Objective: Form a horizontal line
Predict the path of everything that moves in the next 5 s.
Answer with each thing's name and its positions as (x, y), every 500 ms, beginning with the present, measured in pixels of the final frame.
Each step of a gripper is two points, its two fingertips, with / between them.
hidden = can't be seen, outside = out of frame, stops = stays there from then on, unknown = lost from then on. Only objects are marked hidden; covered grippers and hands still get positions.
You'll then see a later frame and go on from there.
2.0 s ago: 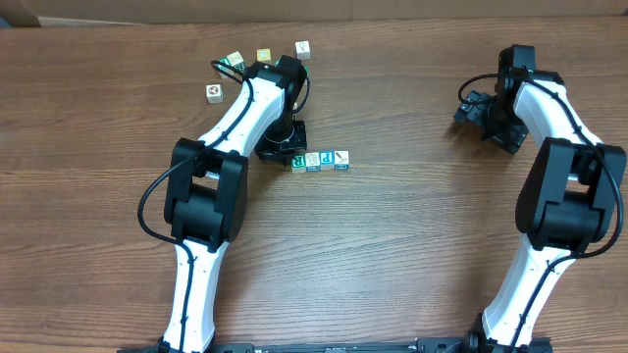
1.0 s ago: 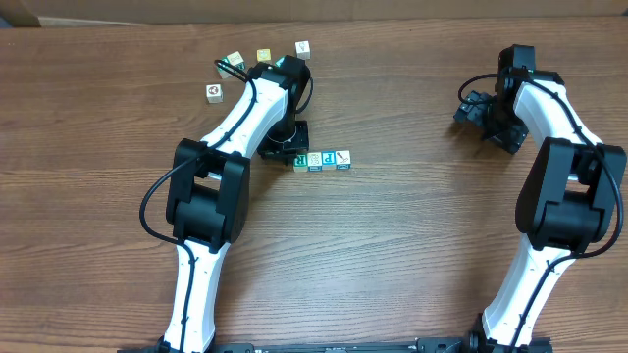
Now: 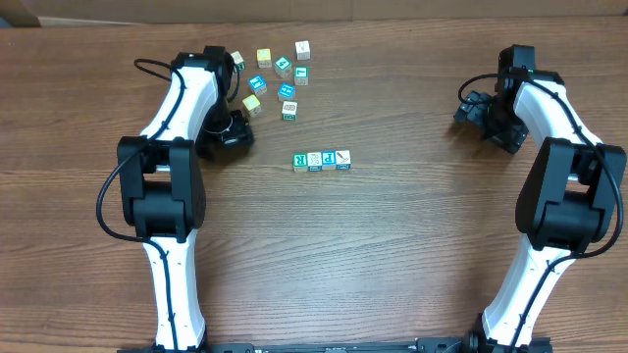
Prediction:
robot's left gripper: (210, 159)/(248, 149) (212, 144)/(252, 132) stops
robot's right gripper: (462, 122)/(500, 143) (462, 122)/(500, 143) (462, 122)/(500, 143) (462, 122)/(500, 143) (462, 122)/(500, 143) (462, 121)/(499, 142) (416, 57)/(466, 73) (415, 122)/(471, 131) (427, 196)/(476, 202) (447, 187)/(496, 187) (464, 189)/(518, 178)

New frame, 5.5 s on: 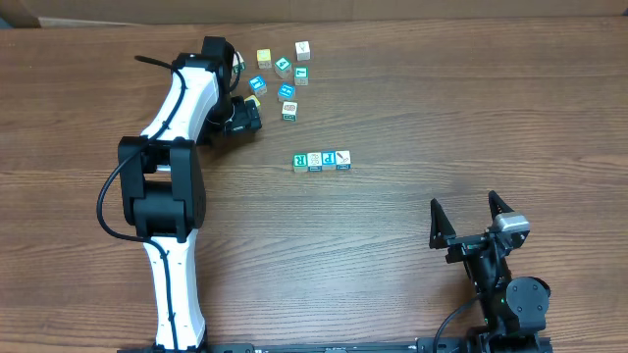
robot's left gripper: (212, 141)/(252, 130) (212, 141)/(252, 130) (212, 141)/(252, 130) (212, 141)/(252, 130) (178, 145)/(216, 128) (69, 108)/(112, 74) (32, 100)/(78, 60) (63, 132)/(107, 97) (118, 172)/(159, 145) (149, 196)/(193, 179) (163, 239)/(206, 224)

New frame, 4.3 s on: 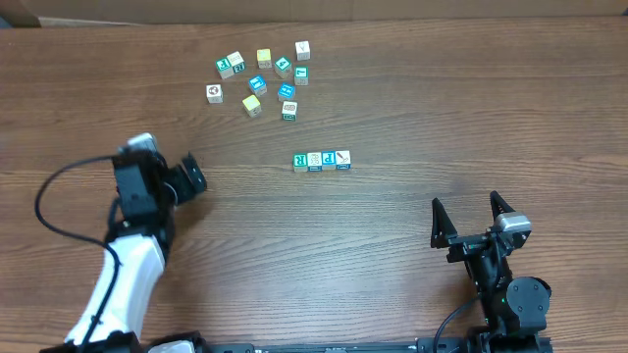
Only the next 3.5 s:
robot's left gripper: (147, 181)/(191, 164) (156, 224)/(200, 209) (172, 239)/(216, 227) (158, 222)/(208, 213) (148, 210)/(203, 204) stops

